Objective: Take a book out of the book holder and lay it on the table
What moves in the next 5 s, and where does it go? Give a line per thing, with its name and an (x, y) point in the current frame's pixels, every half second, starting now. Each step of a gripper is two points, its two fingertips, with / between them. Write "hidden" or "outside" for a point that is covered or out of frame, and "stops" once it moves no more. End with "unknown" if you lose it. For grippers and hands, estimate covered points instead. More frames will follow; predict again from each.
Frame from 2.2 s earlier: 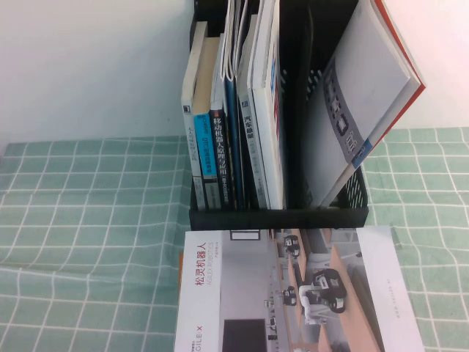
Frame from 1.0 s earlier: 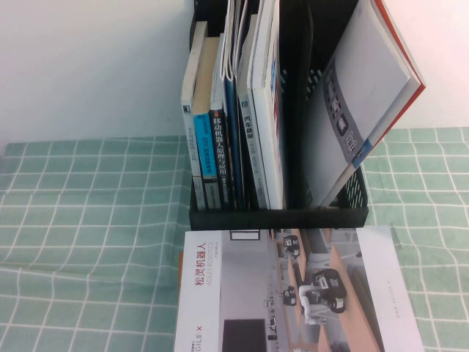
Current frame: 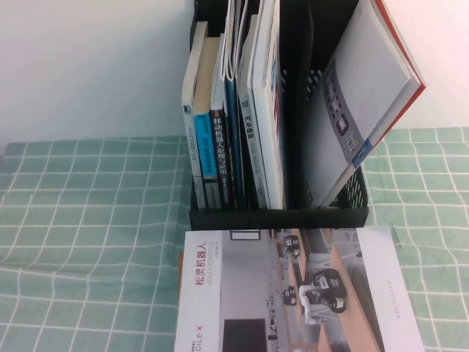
white AgileX brochure: (353, 99) (353, 99) (353, 99) (353, 99) (353, 99) (353, 99) (342, 97) (333, 95) (346, 98) (355, 98) (352, 96)
robot's left gripper: outside (155, 86)/(155, 86) (364, 88)/(364, 88) (435, 78)/(435, 78) (423, 111)/(423, 111) (416, 109)/(416, 109) (414, 117)/(414, 117) (381, 108)/(381, 108) (424, 125)/(424, 125) (419, 125)/(419, 125) (407, 107)/(407, 107)
robot's right gripper: outside outside (449, 142)/(449, 142) (433, 137)/(433, 137) (449, 129)/(449, 129) (409, 140)/(415, 139) (441, 190)/(450, 189) (438, 188)/(448, 187) (430, 188)/(440, 186) (424, 190)/(433, 187) (418, 191)/(427, 188)

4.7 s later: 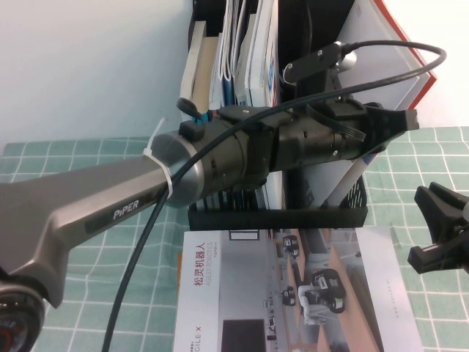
white brochure with red edge: (363, 99) (363, 99) (365, 99) (365, 99) (365, 99) (368, 100) (365, 99) (365, 99) (365, 99) (374, 100) (371, 99)
robot's left gripper: (414, 123)/(414, 123) (410, 104)/(410, 104) (422, 110)/(422, 110) (433, 114)/(433, 114) (405, 98)/(405, 98) (418, 110)/(419, 110) (386, 98)/(386, 98) (389, 55)/(389, 55) (394, 93)/(394, 93) (363, 100)/(363, 100) (348, 99)/(348, 99)
robot's right gripper: (419, 191)/(428, 188) (418, 191)/(427, 188) (412, 192)/(421, 189) (412, 191)/(421, 188) (378, 167)/(386, 163) (366, 184)/(373, 181) (363, 155)/(383, 147) (376, 141)/(399, 136) (359, 165)/(379, 159) (356, 143)/(376, 140) (339, 129)/(347, 128)

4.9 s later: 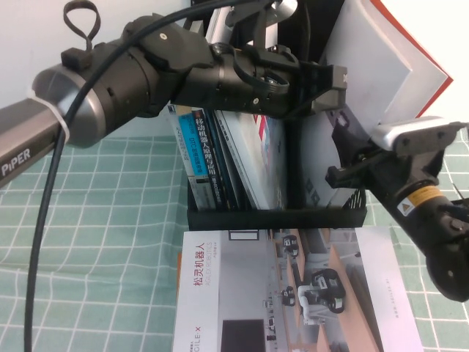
white AgileX brochure: (353, 92) (347, 88) (374, 59) (289, 110) (275, 196) (267, 267) (280, 292) (282, 297) stops
robot's left gripper: (347, 97)/(347, 97) (381, 40)/(381, 40) (308, 45)/(308, 45) (186, 101)/(186, 101) (127, 122)/(127, 122) (163, 186)/(163, 186) (171, 208)/(172, 208) (44, 145)/(44, 145) outside (47, 296)/(47, 296) (44, 289)/(44, 289)
robot's right gripper: (337, 130)/(354, 127) (351, 106)/(352, 106) (372, 13)/(373, 12) (336, 158)/(336, 156) (275, 264)/(275, 263) (259, 307)/(259, 306) outside/(240, 338) (243, 145)/(246, 134) outside outside outside

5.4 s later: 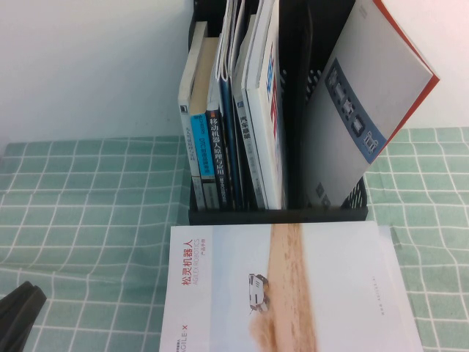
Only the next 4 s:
robot's left gripper: (44, 289)/(44, 289) (20, 298)/(20, 298) outside outside outside stops

